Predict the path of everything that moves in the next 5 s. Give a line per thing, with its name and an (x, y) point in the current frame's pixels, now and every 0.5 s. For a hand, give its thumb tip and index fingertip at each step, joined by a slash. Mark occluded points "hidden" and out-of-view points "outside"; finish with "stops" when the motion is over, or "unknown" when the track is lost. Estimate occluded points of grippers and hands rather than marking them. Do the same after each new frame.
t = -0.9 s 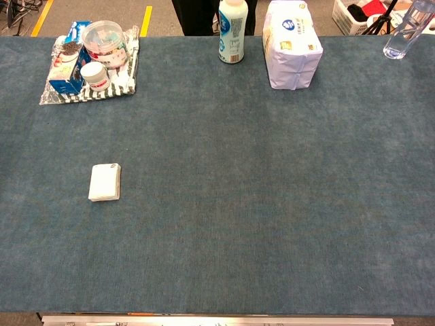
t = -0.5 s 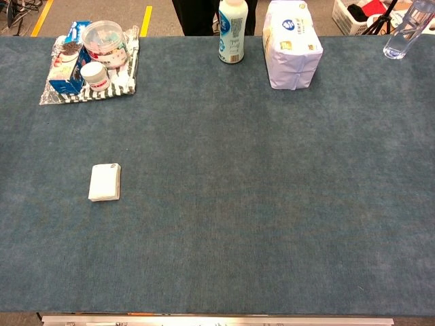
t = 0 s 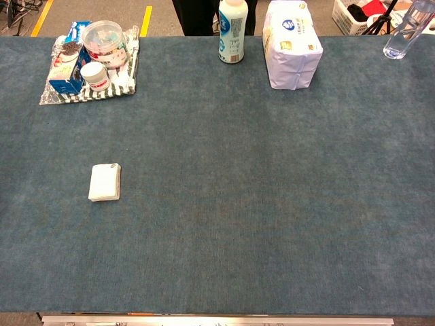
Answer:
left robot hand: outside outside (0, 166)/(23, 160) (4, 170)/(48, 179) (47, 172)/(80, 184) (63, 171)/(100, 169) (59, 171)/(97, 167) (58, 183)/(94, 181) (63, 187)/(99, 186) (67, 191)/(103, 190) (54, 179)/(94, 177)

